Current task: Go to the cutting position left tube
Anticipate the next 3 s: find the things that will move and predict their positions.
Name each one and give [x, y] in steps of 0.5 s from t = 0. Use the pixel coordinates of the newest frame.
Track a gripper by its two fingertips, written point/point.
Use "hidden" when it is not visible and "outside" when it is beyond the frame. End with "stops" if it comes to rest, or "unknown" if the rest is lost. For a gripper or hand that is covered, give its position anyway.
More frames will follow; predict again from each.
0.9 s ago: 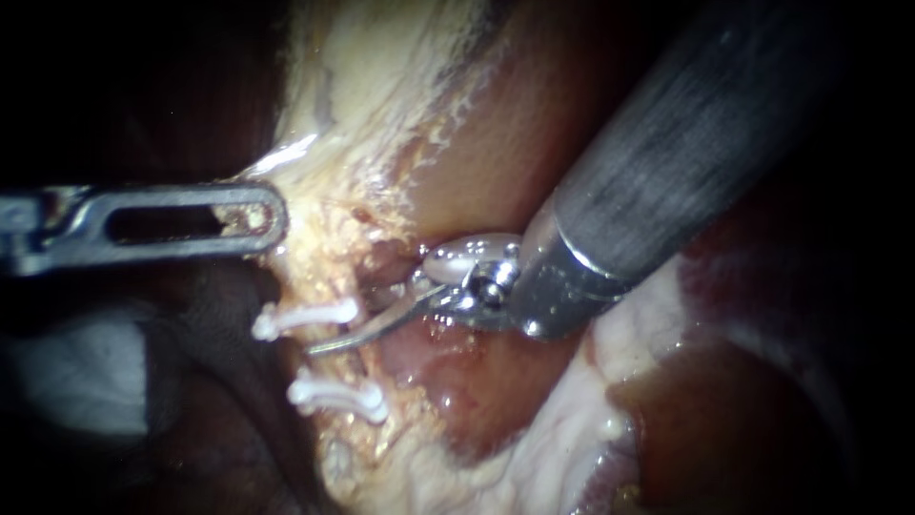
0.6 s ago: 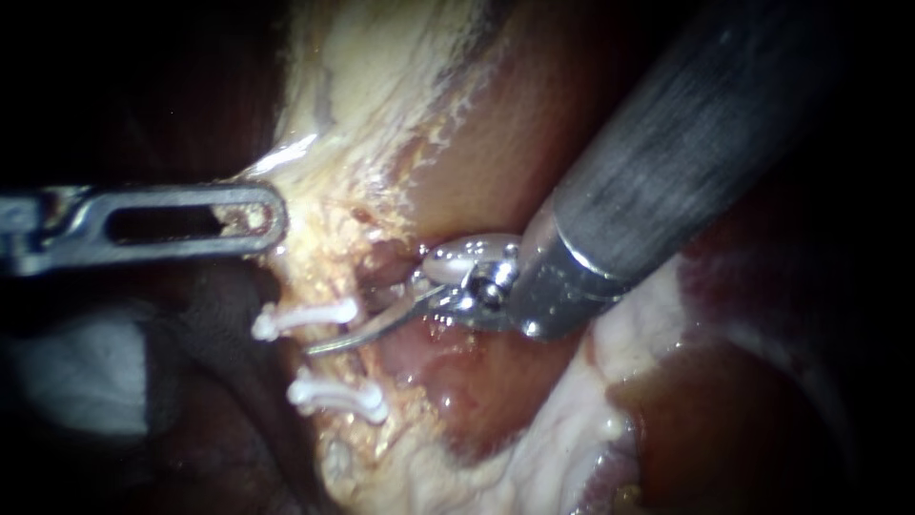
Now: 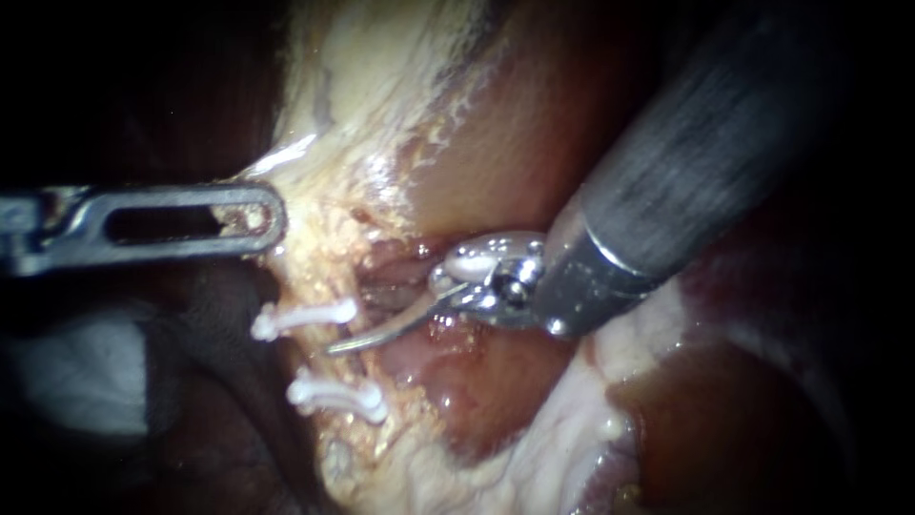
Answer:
right gripper: [325, 352]/[326, 293] [392, 355]/[386, 292] [339, 389]/[337, 326] [314, 396]/[315, 334] [282, 410]/[291, 345] [244, 405]/[266, 345] [227, 392]/[254, 335]

